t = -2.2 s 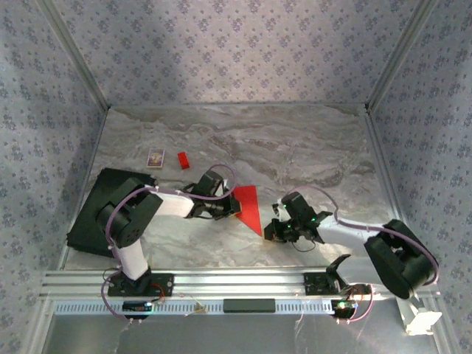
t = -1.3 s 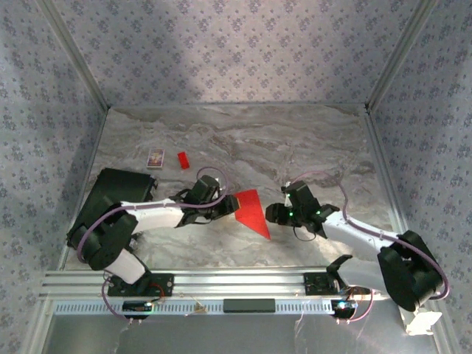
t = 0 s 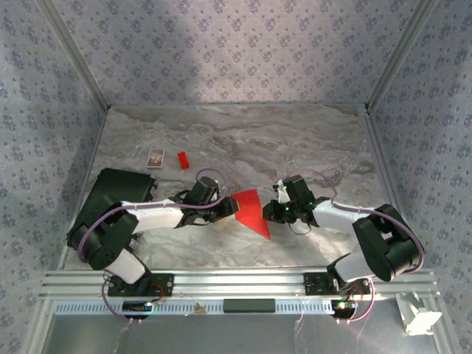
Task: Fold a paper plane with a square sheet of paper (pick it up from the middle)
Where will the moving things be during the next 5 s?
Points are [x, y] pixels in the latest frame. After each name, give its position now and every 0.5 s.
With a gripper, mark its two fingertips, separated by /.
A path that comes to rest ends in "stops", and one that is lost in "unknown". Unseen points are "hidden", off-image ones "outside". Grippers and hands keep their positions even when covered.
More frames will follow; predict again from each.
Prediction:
robot's left gripper: [227, 213]/[237, 208] [227, 213]/[238, 208] [233, 212]/[243, 206] [241, 206]/[244, 204] [247, 200]/[249, 199] stops
robot's right gripper: [262, 215]/[264, 215] [262, 212]/[263, 212] [264, 210]/[264, 210] [264, 210]/[266, 211] [267, 206]/[277, 206] [258, 223]/[269, 215] [257, 219]/[268, 210] [257, 221]/[267, 212] [256, 226]/[264, 217] stops

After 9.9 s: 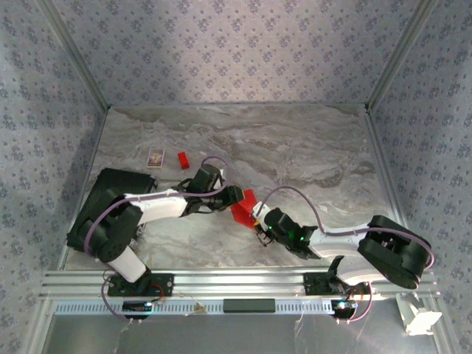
robot's left gripper: [236, 202]/[243, 198] [229, 197]/[236, 193] [232, 200]/[235, 198] [239, 199]/[241, 198] [243, 200]/[245, 199] [245, 199]/[247, 198] [242, 196]/[244, 195] [242, 201]/[244, 200] stops
robot's right gripper: [257, 223]/[257, 223] [253, 220]/[254, 220] [248, 217]/[248, 217] stops

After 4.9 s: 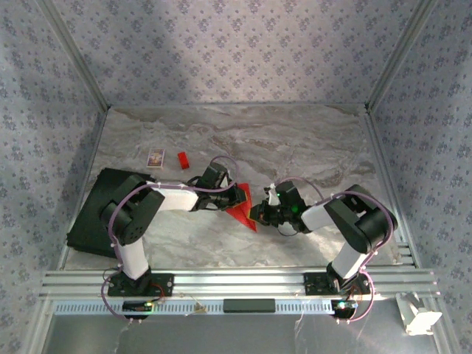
robot's right gripper: [247, 216]/[248, 216] [247, 216]/[247, 216] [247, 216]/[247, 216] [246, 216]/[248, 217] [250, 220]/[251, 221] [252, 222]/[254, 224] [254, 224]/[255, 225] [257, 226]/[257, 226] [258, 227]/[259, 228] [259, 228]/[260, 229] [261, 230]/[263, 231]

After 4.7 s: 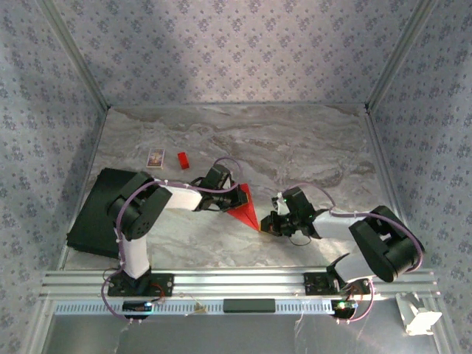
robot's right gripper: [260, 229]/[260, 229] [264, 229]/[266, 229] [243, 214]/[244, 214] [246, 219]/[246, 219] [252, 225]/[252, 225] [261, 234]/[261, 234] [250, 215]/[250, 215] stops

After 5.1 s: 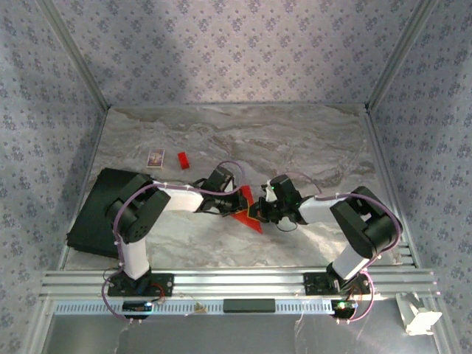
robot's left gripper: [247, 208]/[247, 208] [244, 206]/[245, 205] [238, 198]/[239, 198] [229, 189]/[229, 189] [224, 184]/[225, 184] [244, 197]/[245, 196] [243, 200]/[243, 200] stops
robot's right gripper: [248, 215]/[248, 215] [250, 218]/[250, 218] [250, 218]/[250, 218] [250, 218]/[250, 218] [250, 218]/[250, 218] [250, 218]/[250, 218] [248, 217]/[248, 217] [244, 212]/[244, 213] [253, 224]/[254, 224] [264, 236]/[264, 236] [268, 235]/[268, 235]

